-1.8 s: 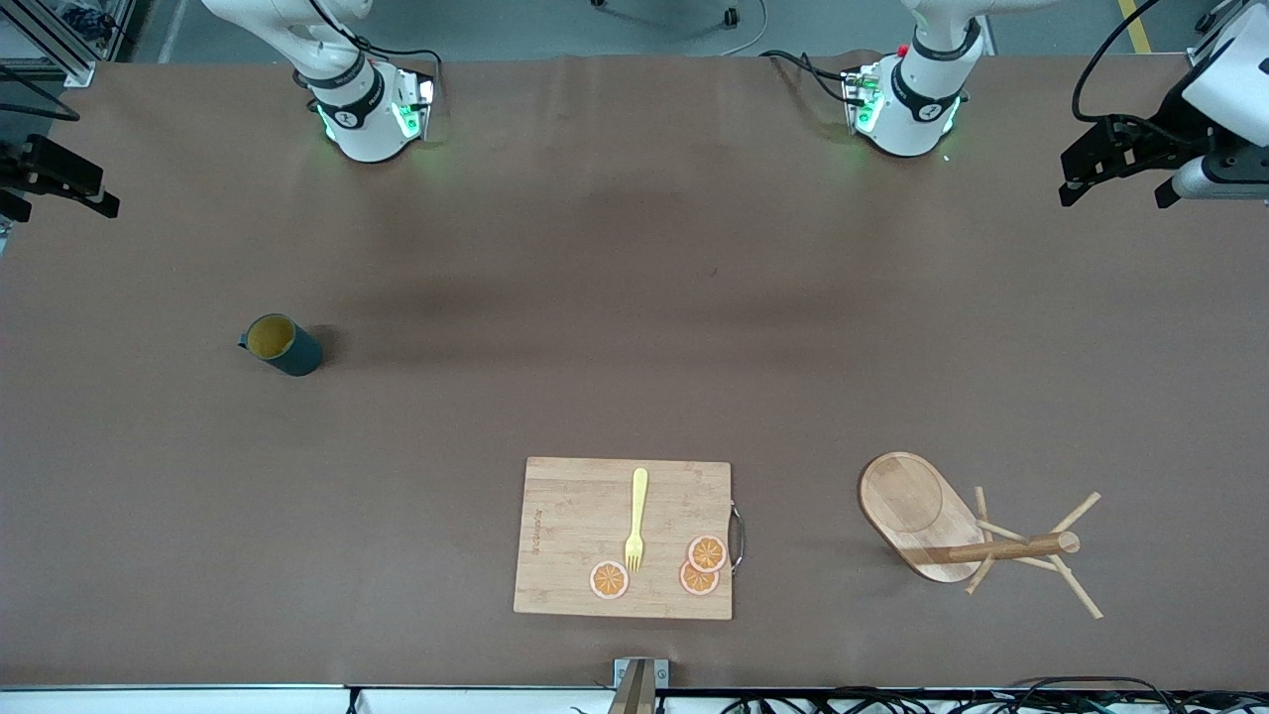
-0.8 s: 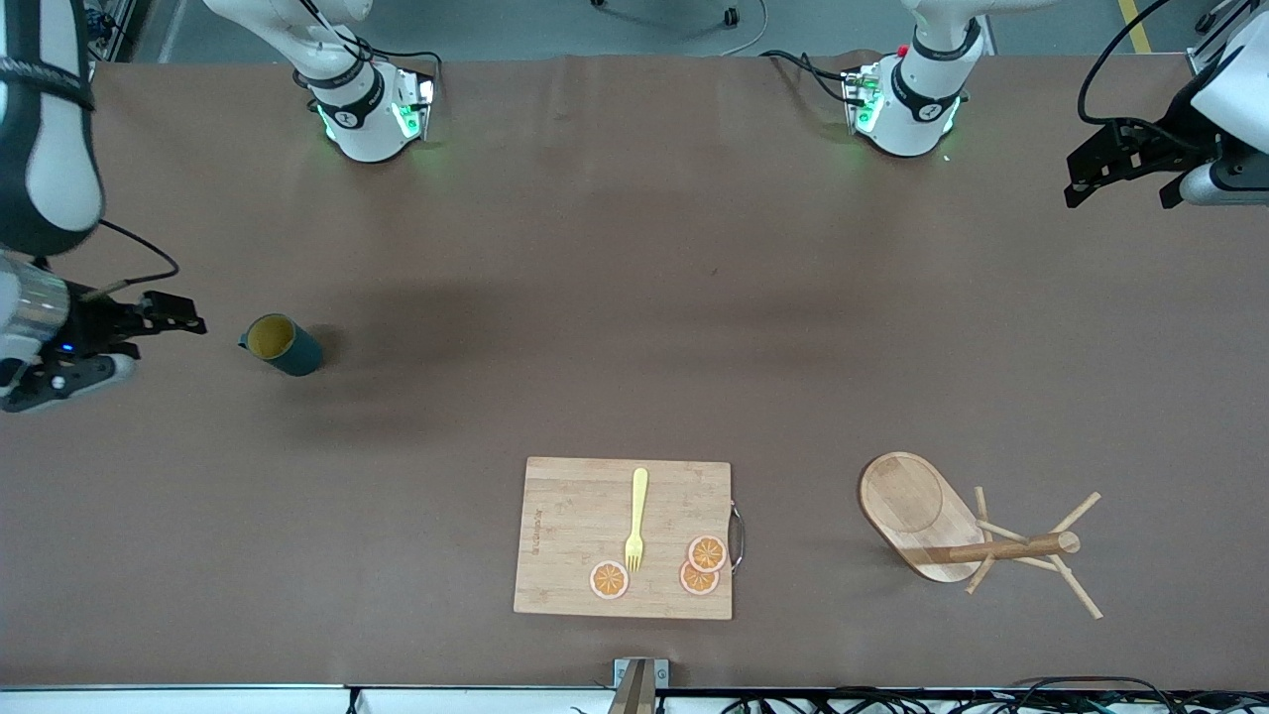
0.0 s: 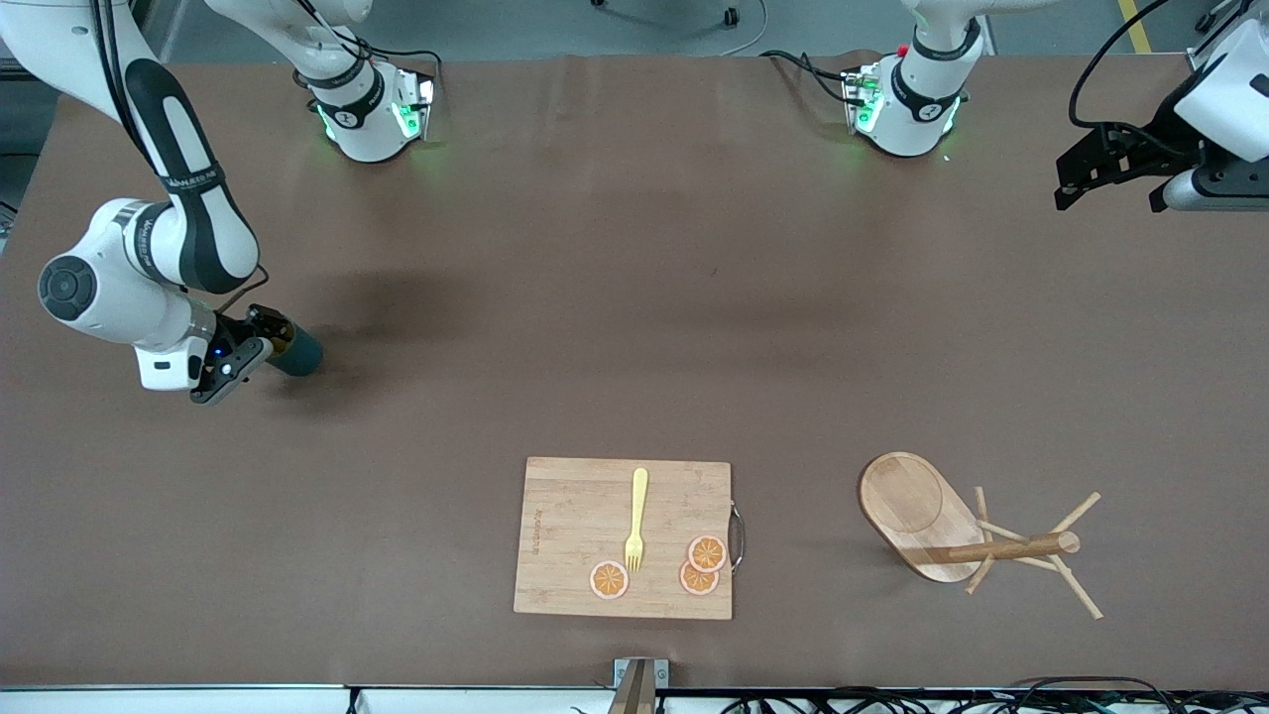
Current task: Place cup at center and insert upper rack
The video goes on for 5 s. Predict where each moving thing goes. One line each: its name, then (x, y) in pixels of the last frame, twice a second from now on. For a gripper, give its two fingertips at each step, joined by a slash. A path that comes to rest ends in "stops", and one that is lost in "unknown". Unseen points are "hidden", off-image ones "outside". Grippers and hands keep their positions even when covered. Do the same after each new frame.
dark teal cup: (282, 345) (285, 344) (303, 339) (395, 322) (556, 306) (648, 314) (670, 323) stops
robot's left gripper: (1062, 203)/(1151, 204) (1058, 203)/(1148, 205) (1056, 205)/(1145, 207) (1058, 205)/(1147, 207) (1058, 206)/(1147, 207) (1023, 218)/(1110, 222) (1015, 223)/(1100, 229) stops
robot's right gripper: (242, 374)/(281, 338) (254, 366)/(272, 349) (268, 355)/(269, 353) (361, 333)/(363, 332) (541, 295)/(543, 295) (631, 311)/(633, 311) (644, 325)/(646, 325) (643, 328)/(663, 325) (583, 333)/(642, 326) (348, 333)/(419, 324) (131, 341)/(205, 337)

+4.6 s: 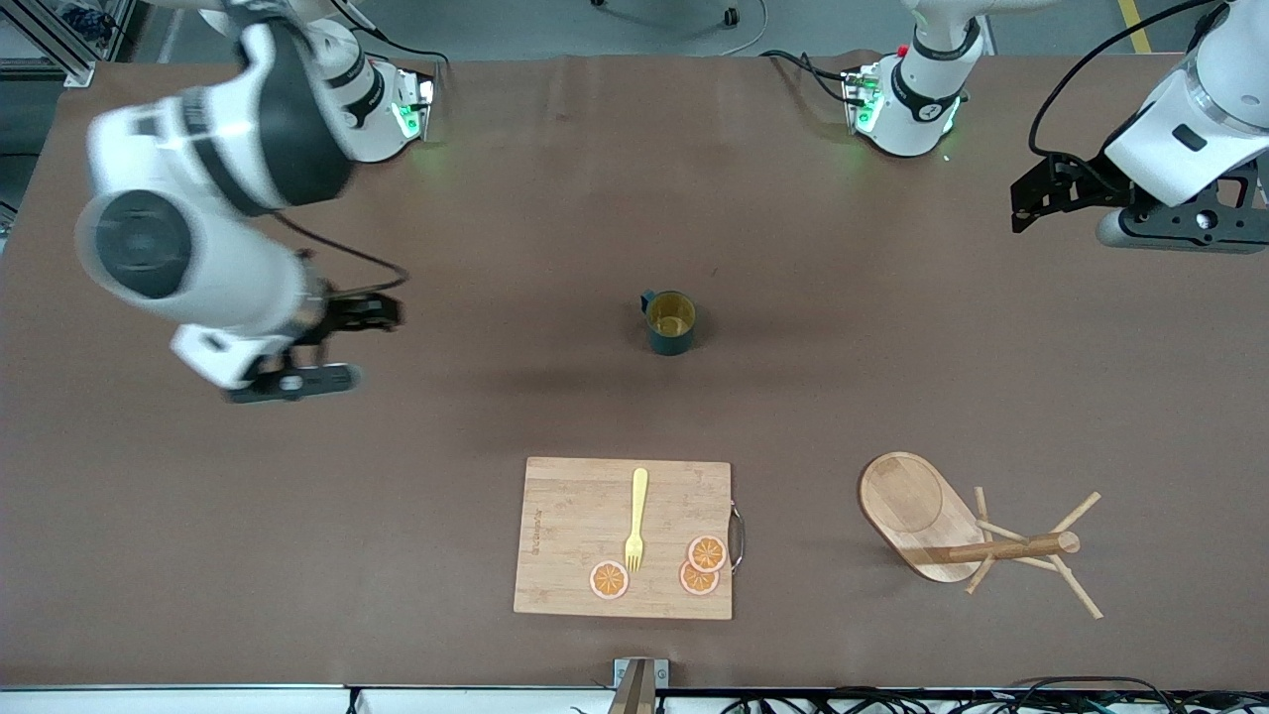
robot's left gripper: (1018, 225)/(1104, 230) (1009, 227)/(1095, 233) (990, 231)/(1074, 239) (899, 229)/(980, 231) (749, 232)/(821, 224) (640, 232)/(698, 210) (600, 272)/(645, 245) (604, 290)/(646, 265) (624, 290)/(666, 268) (633, 308)/(670, 291) (648, 318)/(680, 301)
robot's right gripper: (312, 333)/(384, 324) (118, 341)/(192, 338) (60, 340)/(137, 342) (56, 322)/(134, 324) (46, 307)/(126, 312) (48, 277)/(127, 281) (45, 245)/(127, 248) (45, 229)/(128, 231) (40, 224)/(120, 226) stops

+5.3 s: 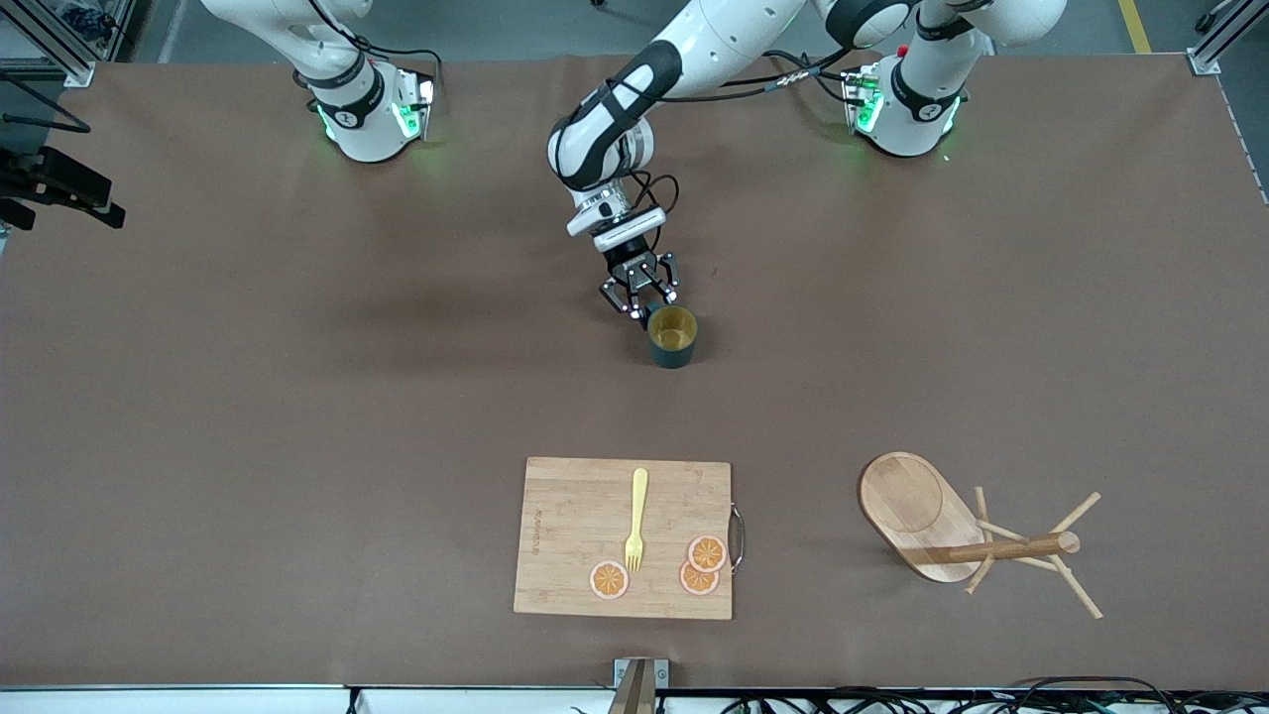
dark teal cup: (672, 335) (666, 335) (670, 321) (720, 328) (797, 370) (875, 434) (922, 468) (931, 501) (941, 519) (961, 529) (977, 534)
robot's left gripper: (653, 322)/(679, 308) (651, 320)/(661, 315) (642, 304)/(651, 297) (690, 297)/(699, 286) (783, 358)/(789, 344) (882, 429)/(883, 413) (942, 463)/(941, 448) (953, 493)/(952, 478) (960, 511)/(959, 497) (994, 522)/(990, 508) (1005, 526)/(1001, 512)

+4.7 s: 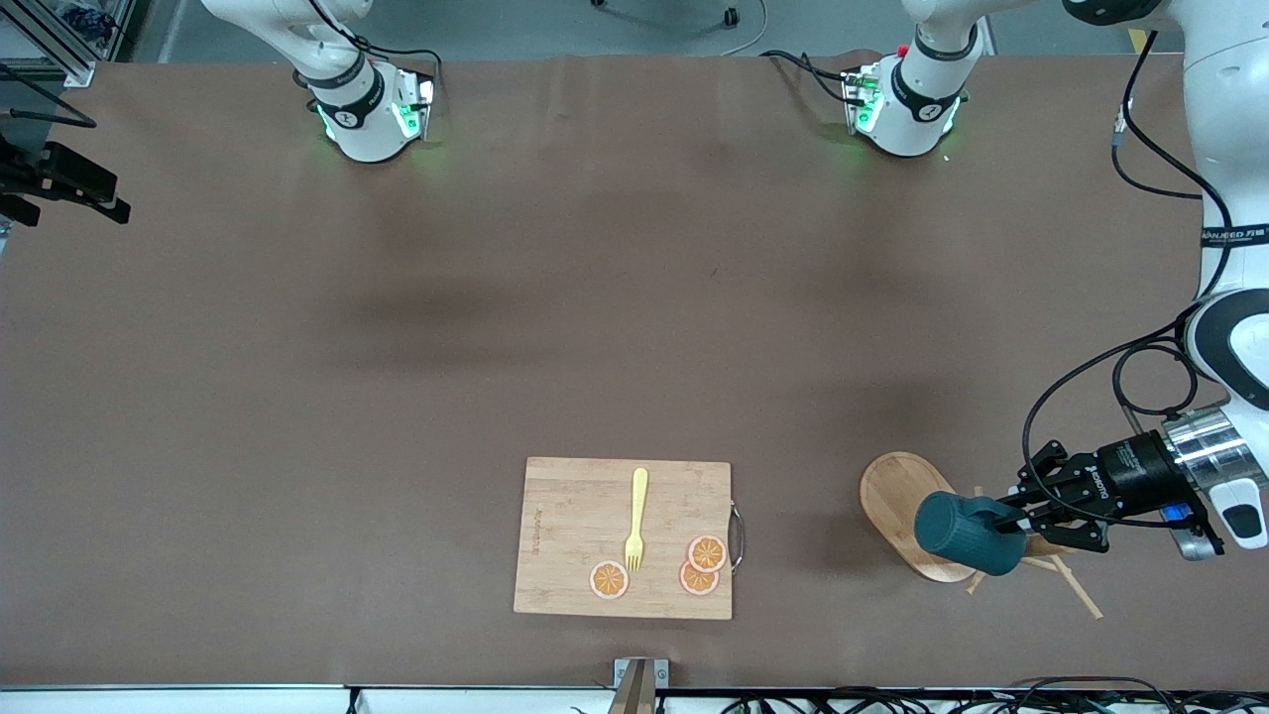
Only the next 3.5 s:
robot's left gripper: (998, 525)/(994, 510) (1009, 527)/(1004, 512) (1016, 542)/(1002, 496) (1009, 467)/(1038, 419) (1054, 354)/(1128, 338) (1044, 292)/(1128, 286) (1042, 232)/(1128, 231) (1038, 216)/(1125, 216)

